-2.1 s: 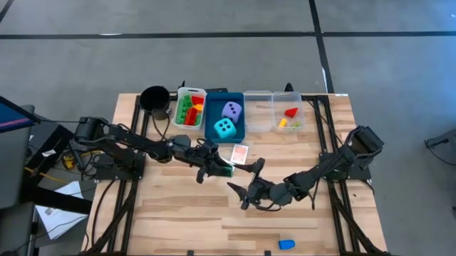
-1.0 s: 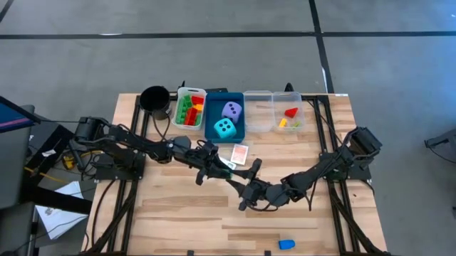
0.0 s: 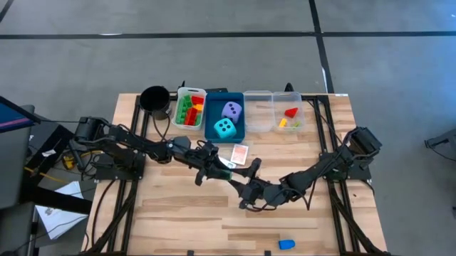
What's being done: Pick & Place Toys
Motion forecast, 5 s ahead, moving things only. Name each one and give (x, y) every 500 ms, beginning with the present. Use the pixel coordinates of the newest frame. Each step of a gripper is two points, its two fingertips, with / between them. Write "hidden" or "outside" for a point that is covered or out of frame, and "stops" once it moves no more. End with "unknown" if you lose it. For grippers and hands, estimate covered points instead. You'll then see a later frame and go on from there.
dark green toy brick: (224, 175) (224, 175) (224, 175) (224, 175) (224, 175) (230, 168) (238, 155) (247, 143) (265, 123) (283, 115) (288, 118)
robot's left gripper: (232, 171)/(230, 174) (231, 171)/(230, 174) (231, 171)/(230, 174) (231, 171)/(230, 174) (231, 171)/(230, 174) (231, 171)/(230, 174) (229, 163)/(224, 172) (211, 146)/(206, 160) (210, 152)/(206, 164) (209, 151)/(206, 162) (209, 155)/(206, 166)
robot's right gripper: (227, 179)/(229, 170) (227, 180)/(229, 171) (227, 180)/(229, 171) (227, 180)/(229, 171) (226, 181)/(228, 172) (226, 179)/(228, 172) (229, 177)/(230, 171) (248, 158)/(254, 154) (260, 125)/(267, 122) (285, 118)/(291, 117) (278, 123)/(289, 119)

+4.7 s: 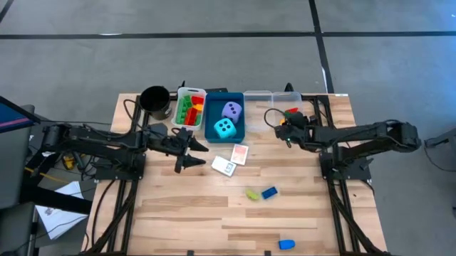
lime green toy brick: (252, 194) (252, 194) (252, 194) (252, 194) (251, 195) (251, 196) (228, 180) (212, 171) (214, 172) (214, 171) (222, 162)
robot's left gripper: (209, 151)/(206, 162) (208, 160)/(204, 172) (220, 177)/(216, 192) (239, 174)/(236, 188) (252, 189)/(247, 201) (250, 197)/(249, 200) (232, 181)/(230, 185) (214, 171)/(212, 175) (215, 172)/(214, 175) stops
robot's right gripper: (285, 118)/(294, 115) (267, 137)/(276, 130) (251, 179)/(255, 167) (250, 180)/(254, 168) (249, 173)/(254, 161) (246, 160)/(253, 150) (237, 166)/(243, 152) (234, 180)/(235, 169) (218, 174)/(219, 165) (217, 176)/(217, 167) (220, 169)/(220, 164)

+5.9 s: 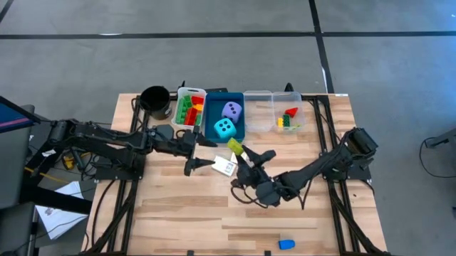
lime green toy brick: (235, 146) (257, 127) (273, 119) (285, 120) (294, 120) stops
robot's left gripper: (218, 147)/(216, 162) (214, 152)/(213, 166) (213, 154)/(212, 167) (214, 155)/(213, 168) (215, 155)/(213, 169) (217, 158)/(213, 172) (218, 156)/(214, 171) (218, 157)/(214, 171) (215, 169)/(211, 184) (213, 176)/(208, 191) (213, 176)/(208, 191)
robot's right gripper: (236, 150)/(242, 145) (246, 129)/(251, 125) (284, 115)/(290, 113) (292, 111)/(304, 109) (263, 159)/(271, 149) (275, 220)/(278, 207) (280, 237)/(282, 224) outside/(280, 255) outside/(288, 250) outside/(279, 242) outside/(284, 240)

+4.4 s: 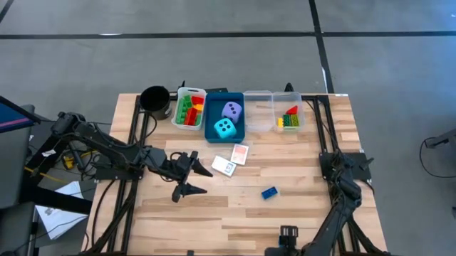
bright blue toy block: hidden hidden (286, 245) (286, 245) (286, 245) (286, 245) hidden hidden (265, 209) (256, 193) (230, 197)
robot's left gripper: (213, 176)/(208, 191) (213, 176)/(208, 191) (213, 176)/(208, 192) (213, 175)/(208, 192) (213, 175)/(208, 192) (213, 177)/(207, 193) (213, 177)/(207, 193) (213, 176)/(207, 192) (213, 182)/(210, 196) (222, 187)/(216, 203) (224, 182)/(221, 199)
robot's right gripper: outside/(281, 244) outside/(281, 241) outside/(288, 242) (287, 253)/(291, 236) (289, 252)/(291, 235) (288, 249)/(289, 233) (283, 252)/(284, 237) (282, 246)/(284, 239) (265, 215)/(268, 208) (251, 193)/(257, 187) (228, 198)/(232, 192)

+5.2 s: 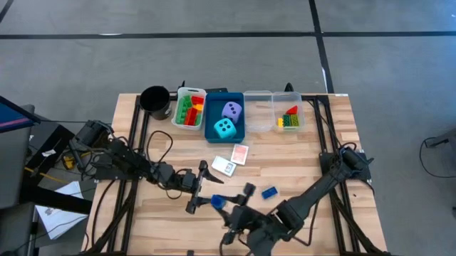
bright blue toy block: (218, 202) (209, 197) (207, 194) (202, 192) (203, 192) (203, 191) (193, 157) (184, 115) (180, 103) (181, 115) (182, 119)
robot's left gripper: (224, 183)/(220, 200) (219, 188)/(213, 206) (217, 192)/(212, 204) (216, 193)/(215, 199) (217, 192)/(215, 198) (216, 190)/(215, 196) (201, 155)/(202, 160) (190, 111)/(193, 114) (185, 101)/(188, 104) (186, 104)/(197, 113) (206, 133)/(208, 146)
robot's right gripper: (213, 203)/(217, 195) (205, 199)/(208, 191) (202, 196)/(205, 189) (198, 196)/(201, 188) (197, 201)/(201, 187) (198, 213)/(206, 188) (215, 214)/(221, 192) (218, 190)/(224, 172) (203, 176)/(207, 158) (200, 167)/(203, 149) (202, 179)/(203, 160)

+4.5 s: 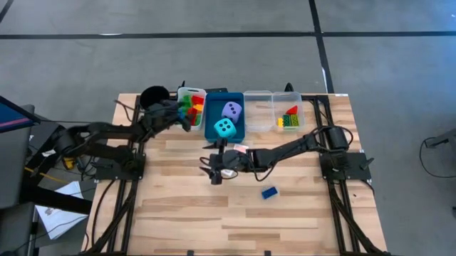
dark blue toy brick: (269, 193) (269, 193) (269, 193) (269, 193) (269, 193) (269, 193) (269, 193) hidden hidden (258, 188) (253, 183)
robot's left gripper: (186, 104)/(197, 113) (206, 133)/(208, 146) (210, 155)/(209, 171) (209, 166)/(206, 183) (211, 163)/(210, 181) (231, 173)/(231, 191) (238, 179)/(239, 195) (241, 180)/(241, 197) (239, 180)/(238, 197) (238, 180)/(237, 197) (229, 174)/(229, 191)
robot's right gripper: (200, 167)/(203, 149) (202, 179)/(203, 160) (208, 202)/(208, 183) (215, 218)/(216, 197) (224, 214)/(231, 195) (257, 220)/(260, 200) (267, 207)/(271, 188) (274, 200)/(273, 182) (274, 196)/(273, 186) (269, 192)/(269, 186) (255, 183)/(257, 177)

